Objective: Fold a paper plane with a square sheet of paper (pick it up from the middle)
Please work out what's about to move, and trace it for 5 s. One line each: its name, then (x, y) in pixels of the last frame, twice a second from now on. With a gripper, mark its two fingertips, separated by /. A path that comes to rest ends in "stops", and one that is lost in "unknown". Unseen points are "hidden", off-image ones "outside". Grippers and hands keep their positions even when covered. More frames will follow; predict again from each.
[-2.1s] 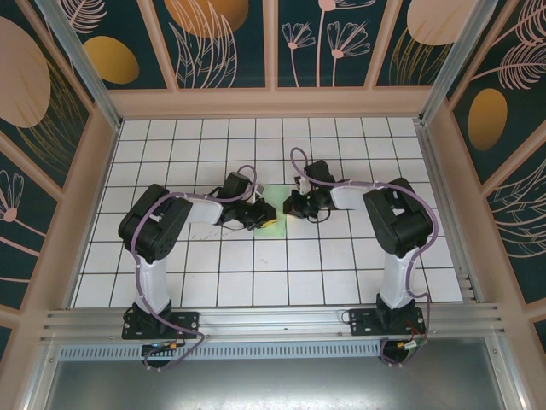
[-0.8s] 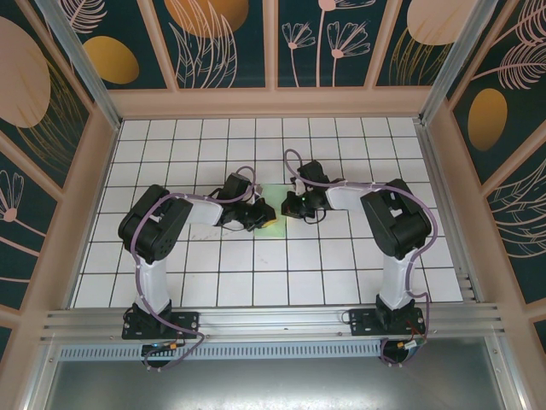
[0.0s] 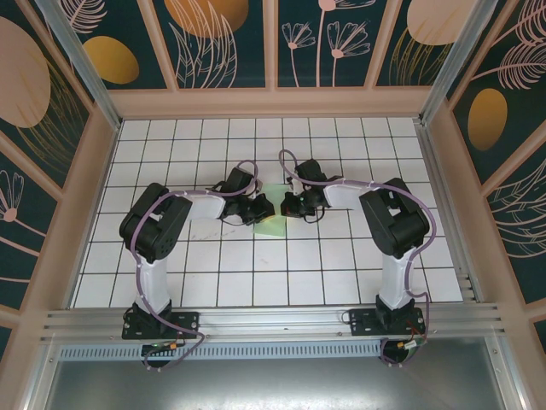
robot's left gripper: (272, 215)/(274, 214) (260, 207)/(263, 206) (255, 197)/(257, 196) (269, 210)/(270, 210) stops
robot's right gripper: (284, 214)/(284, 214) (284, 214)/(285, 214) (284, 214)/(284, 214) (284, 213)/(284, 213) (285, 207)/(285, 207) (274, 220)/(275, 220) (273, 223)/(274, 223) (273, 223)/(273, 223) (286, 238)/(286, 238) (275, 218)/(275, 218) (279, 225)/(279, 225)

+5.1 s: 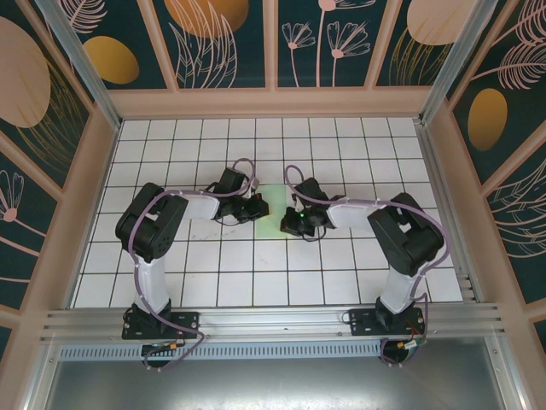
light green paper sheet: (271, 211) (271, 211) (271, 211) (271, 210) (272, 208) (273, 208) (274, 203) (267, 193) (221, 181) (198, 180) (210, 189)
robot's left gripper: (268, 214)/(268, 214) (266, 208)/(274, 203) (251, 212)/(263, 203) (254, 213)/(264, 205) (259, 215)/(266, 208) (266, 208)/(271, 203) (271, 202)/(271, 201) (260, 189)/(261, 189) (216, 169)/(217, 169) (207, 185)/(208, 186) (222, 196)/(226, 196)
robot's right gripper: (283, 229)/(283, 230) (290, 210)/(295, 212) (282, 202)/(289, 204) (280, 206)/(281, 207) (285, 203)/(286, 203) (286, 203)/(287, 203) (289, 180)/(302, 186) (306, 158)/(326, 168) (313, 166)/(334, 177) (319, 162)/(340, 176) (319, 168)/(340, 182)

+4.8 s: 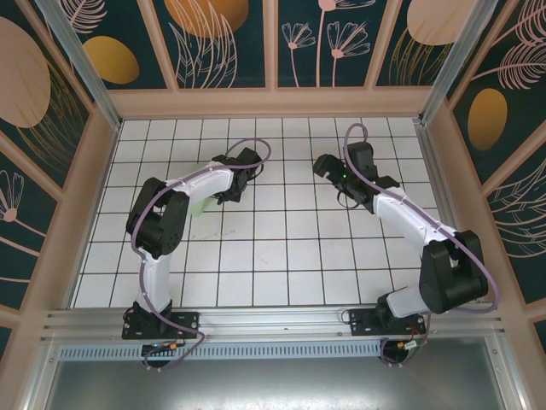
light green paper sheet: (205, 188) (219, 191) (231, 194) (231, 196) (232, 200) (241, 202) (249, 204) (254, 206) stops
robot's left gripper: (216, 193)/(217, 193) (228, 198)/(236, 200) (252, 178)/(273, 179) (220, 181)/(243, 172) (222, 202)/(241, 193) (245, 214)/(259, 198) (241, 198)/(252, 185) (242, 205)/(252, 196) (241, 209)/(251, 201) stops
robot's right gripper: (320, 165)/(341, 180) (316, 172)/(337, 185) (310, 168)/(331, 181) (276, 176)/(296, 186) (265, 179)/(285, 189) (273, 191)/(292, 201) (272, 191)/(286, 199) (268, 203)/(279, 208) (265, 214)/(274, 218) (266, 221)/(276, 225) (268, 225)/(274, 228)

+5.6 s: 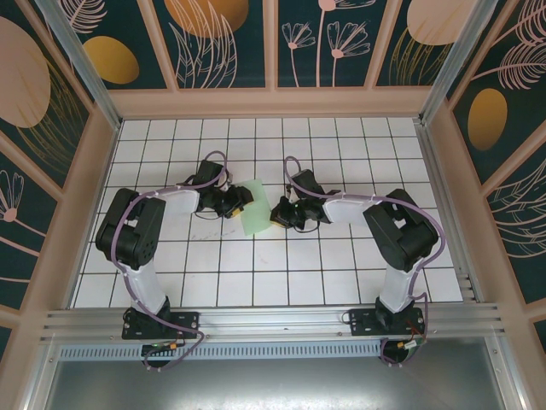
robot's right gripper: (271, 220)/(272, 220) (277, 224)/(277, 225) (265, 217)/(265, 217) (257, 213)/(257, 213) (255, 213)/(256, 214) (253, 214)/(253, 214) stops

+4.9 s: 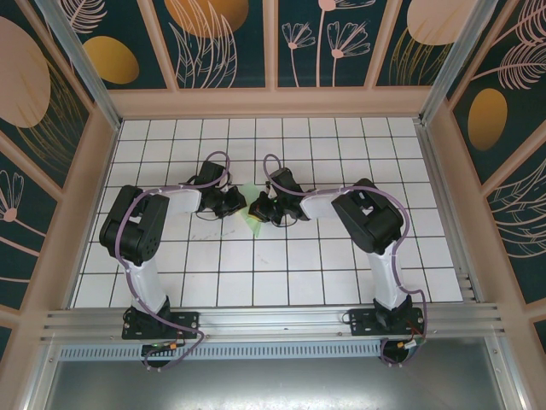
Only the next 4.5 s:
robot's left gripper: (243, 207)/(245, 206) (234, 197)/(239, 194) (231, 196)/(236, 192) (237, 203)/(237, 203) (245, 211)/(245, 210) (244, 215)/(245, 215) (244, 215)/(244, 215) (244, 216)/(244, 215) (242, 213)/(242, 213) (247, 206)/(247, 206)

